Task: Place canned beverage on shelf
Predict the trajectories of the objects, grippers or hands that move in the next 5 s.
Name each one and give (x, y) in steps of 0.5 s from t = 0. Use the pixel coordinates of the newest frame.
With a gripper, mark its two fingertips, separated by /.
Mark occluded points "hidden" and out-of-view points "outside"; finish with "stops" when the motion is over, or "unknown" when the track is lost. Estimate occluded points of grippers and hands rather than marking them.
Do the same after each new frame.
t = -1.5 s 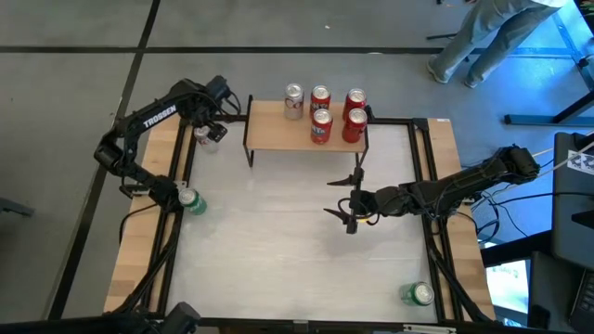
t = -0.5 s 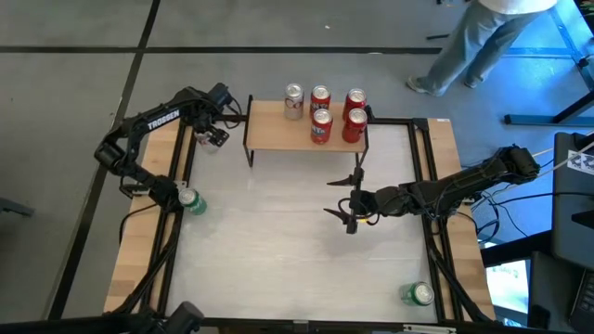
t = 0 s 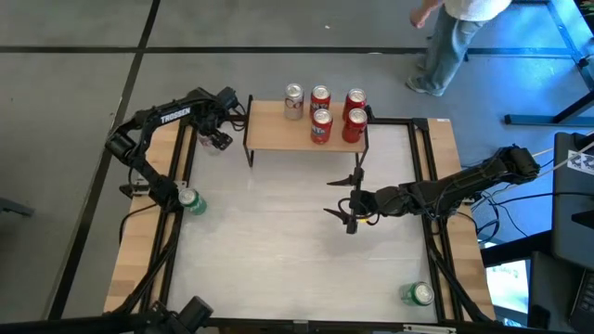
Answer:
silver soda can: (210, 142) hidden hidden hidden hidden hidden hidden hidden hidden (274, 225) (274, 225)
robot's left gripper: (203, 131)/(216, 144) (206, 132)/(216, 143) (207, 134)/(218, 147) (228, 170)/(235, 185) (254, 202)/(258, 219) (270, 215)/(273, 232) (274, 214)/(276, 234) (278, 214)/(279, 234) (271, 205)/(270, 228) (254, 210)/(253, 233) (259, 214)/(259, 235)
robot's right gripper: (324, 208)/(327, 185) (324, 208)/(327, 185) (324, 207)/(328, 183) (324, 212)/(326, 188) (316, 222)/(318, 200) (313, 227)/(315, 206) (313, 227)/(314, 206) (313, 227)/(314, 206) (313, 230)/(313, 209) (301, 238)/(300, 216) (282, 238)/(284, 216)

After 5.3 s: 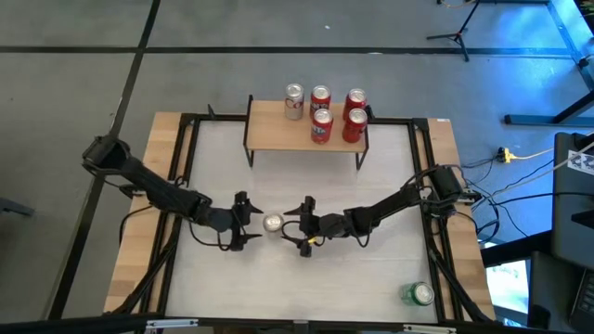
silver soda can: (274, 225) (277, 226) (278, 225) (278, 222) (278, 221) (278, 220) (280, 218) (280, 218) (280, 218) (280, 218) (282, 199)
robot's left gripper: (264, 214)/(263, 235) (270, 227)/(265, 248) (268, 235)/(262, 255) (270, 223)/(267, 244) (270, 233)/(264, 254) (266, 216)/(265, 237) (271, 226)/(265, 247) (267, 224)/(263, 244) (270, 214)/(268, 235) stops
robot's right gripper: (281, 235)/(284, 214) (283, 233)/(287, 211) (291, 232)/(293, 211) (285, 230)/(288, 209) (294, 219)/(300, 199) (285, 233)/(290, 211) (287, 226)/(292, 206) (286, 230)/(291, 208) (278, 220)/(285, 200) (272, 225)/(279, 205) (271, 222)/(277, 205)

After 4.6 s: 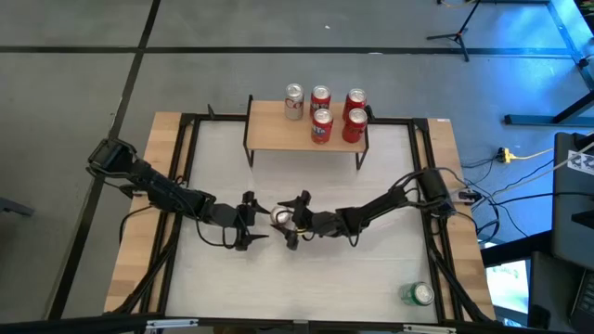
silver soda can: (280, 218) (282, 194) (285, 170) (287, 147) (288, 138) (290, 130) (291, 129) (293, 127) stops
robot's right gripper: (271, 225)/(277, 205) (272, 222)/(277, 204) (274, 193)/(283, 175) (275, 144)/(288, 129) (278, 129)/(292, 116) (281, 128)/(294, 115) (281, 128)/(297, 113) (280, 126)/(298, 111) (280, 122)/(298, 108) (288, 151)/(302, 133) (293, 153)/(297, 145)

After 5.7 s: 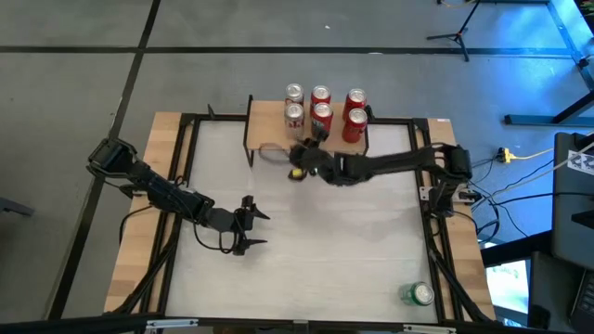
green soda can: hidden hidden hidden hidden hidden (192, 201) (192, 201) (192, 201) hidden (216, 195) (241, 176)
robot's left gripper: (271, 220)/(268, 241) (273, 224)/(268, 245) (269, 220)/(264, 241) (275, 214)/(271, 237) (272, 222)/(266, 245) (212, 180)/(218, 201) (198, 183)/(204, 204) (187, 185)/(195, 204) (189, 193)/(195, 211) (199, 190)/(204, 206) (224, 167)/(229, 185)
robot's right gripper: (291, 146)/(295, 139) (299, 200)/(300, 192) (307, 217)/(308, 208) stops

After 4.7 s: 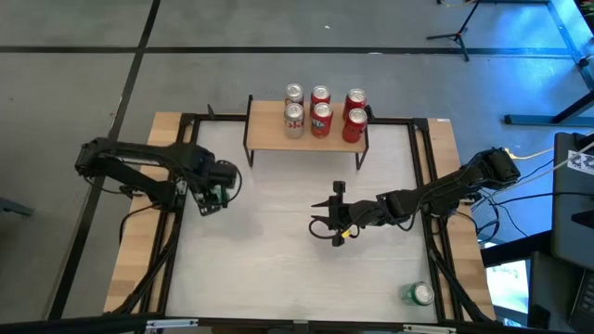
green soda can: (216, 195) (254, 167) (268, 153) (263, 168) (251, 204) stops
robot's left gripper: (204, 185)/(209, 202) (239, 155)/(243, 174) (257, 123)/(260, 142) (257, 168)/(255, 186) (245, 191)/(243, 207) (247, 190)/(245, 210) (248, 179)/(247, 201) (246, 185)/(246, 206) (248, 189)/(248, 209) stops

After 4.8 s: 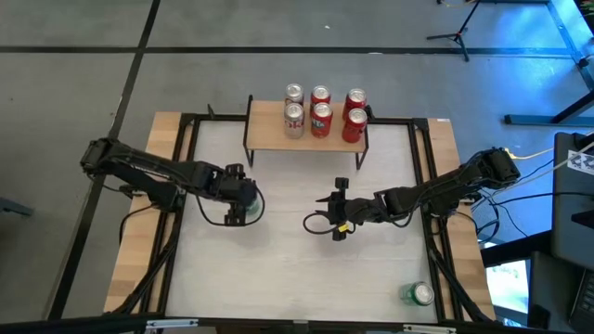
green soda can: (250, 204) (250, 204) (250, 204) (250, 204) (250, 204) (252, 180) (256, 149) (260, 129) (265, 111) (269, 106) (271, 104)
robot's left gripper: (250, 188)/(249, 208) (254, 187)/(255, 208) (251, 184)/(253, 209) (249, 186)/(251, 210) (248, 191)/(249, 210) (251, 182)/(252, 200) (251, 138)/(254, 158) (261, 105)/(263, 124) (262, 93)/(265, 110) (266, 92)/(269, 108) (268, 91)/(272, 107)

